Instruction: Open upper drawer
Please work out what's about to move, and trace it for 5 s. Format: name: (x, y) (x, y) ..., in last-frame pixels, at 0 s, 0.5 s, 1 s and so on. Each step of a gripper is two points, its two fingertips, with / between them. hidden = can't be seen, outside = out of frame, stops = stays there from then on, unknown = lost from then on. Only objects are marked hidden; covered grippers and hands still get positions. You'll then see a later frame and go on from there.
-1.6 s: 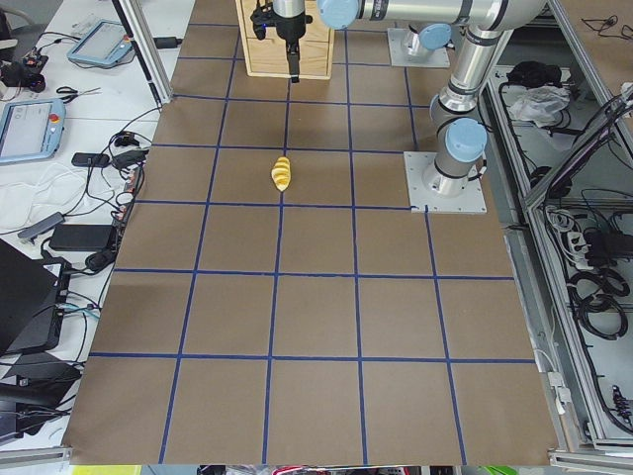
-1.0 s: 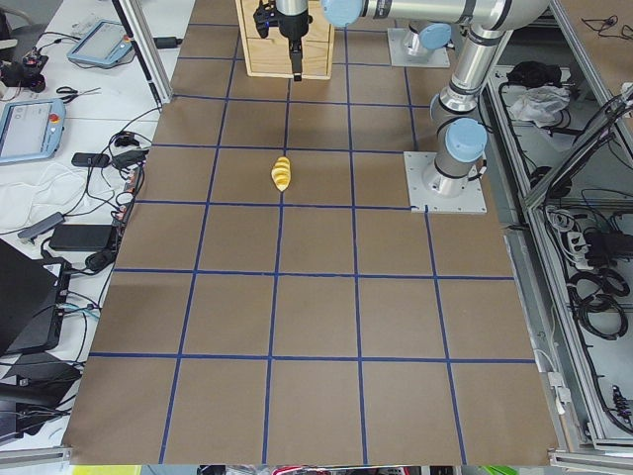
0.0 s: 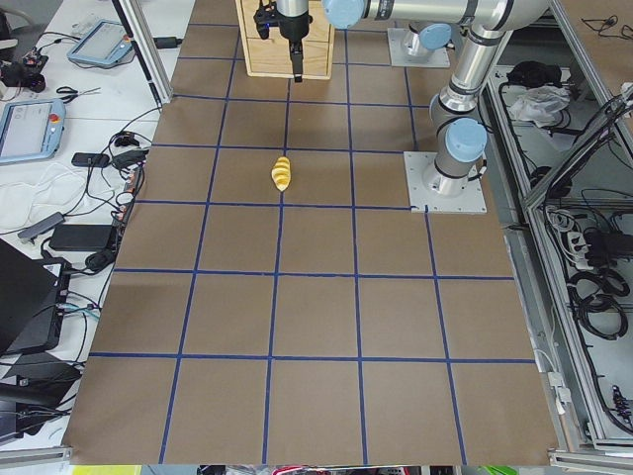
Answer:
robot gripper: (299, 82)/(299, 76) (291, 77)/(291, 72) (284, 71)/(284, 66) (282, 61)/(282, 56) (281, 50)/(281, 46) (280, 40)/(280, 36) (281, 42)/(281, 38) (282, 45)/(282, 41) stops

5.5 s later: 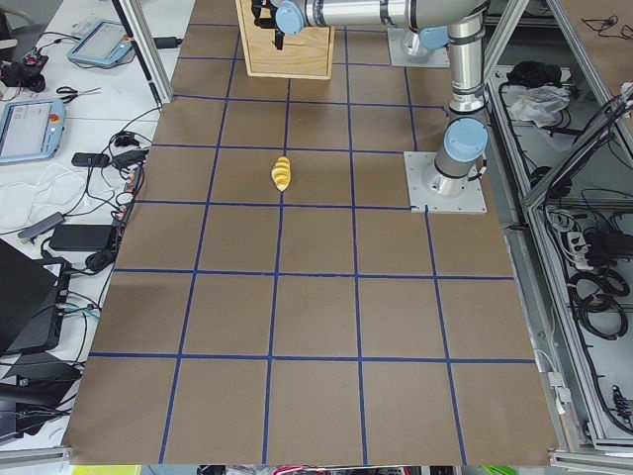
wooden drawer with black handle: (285, 13) (285, 14) (285, 16) (285, 18) (284, 21) (284, 24) (284, 26) (284, 28) (284, 30) stops
robot gripper: (279, 49)/(279, 46) (277, 51)/(277, 47) (275, 52)/(275, 48) (272, 53)/(272, 49) (269, 56)/(269, 52) (266, 60)/(266, 56) (264, 63)/(264, 59) (263, 66)/(263, 62) (262, 67)/(262, 63) stops

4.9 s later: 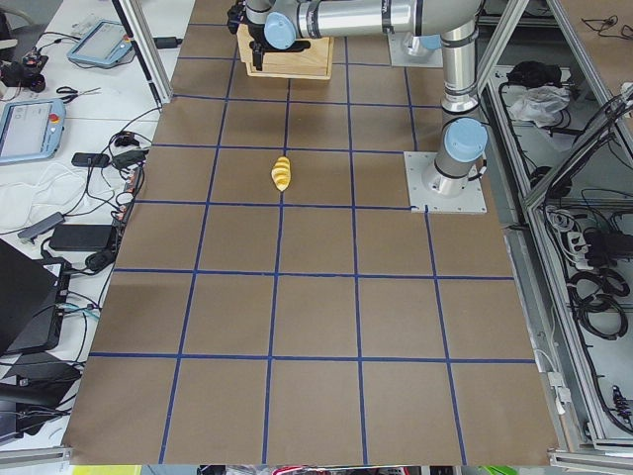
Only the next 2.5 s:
robot gripper: (259, 70)/(259, 66) (258, 73)/(258, 69) (256, 75)/(256, 71) (260, 68)/(260, 63) (265, 64)/(265, 59) (274, 72)/(274, 67)

